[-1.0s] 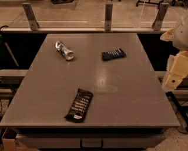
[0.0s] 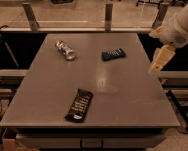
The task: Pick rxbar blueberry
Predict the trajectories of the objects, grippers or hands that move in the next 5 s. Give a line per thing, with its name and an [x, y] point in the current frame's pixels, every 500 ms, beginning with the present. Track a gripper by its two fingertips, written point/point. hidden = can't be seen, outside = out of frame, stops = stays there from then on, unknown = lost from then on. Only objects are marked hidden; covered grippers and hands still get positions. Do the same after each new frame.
blue rxbar blueberry bar: [114, 55] [114, 55] [114, 55] [114, 55] [113, 56] [111, 57] [109, 59] stops
robot gripper: [151, 73]/[150, 35] [135, 67]/[137, 38] [124, 68]/[128, 45] [120, 66]/[125, 44] [116, 63]/[120, 47] [114, 60]/[115, 50] [111, 57]/[110, 54] [110, 57]/[109, 54] [108, 56]/[107, 54] [108, 62]/[107, 48] [112, 68]/[110, 41]

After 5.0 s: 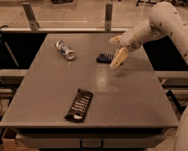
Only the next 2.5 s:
blue rxbar blueberry bar: [109, 59] [109, 59] [109, 59] [109, 58] [107, 52] [103, 40]
robot gripper: [112, 68]/[110, 41] [109, 66]/[108, 49] [109, 65]/[108, 53] [108, 61]/[107, 52] [107, 55]/[106, 46] [103, 44]/[103, 33]

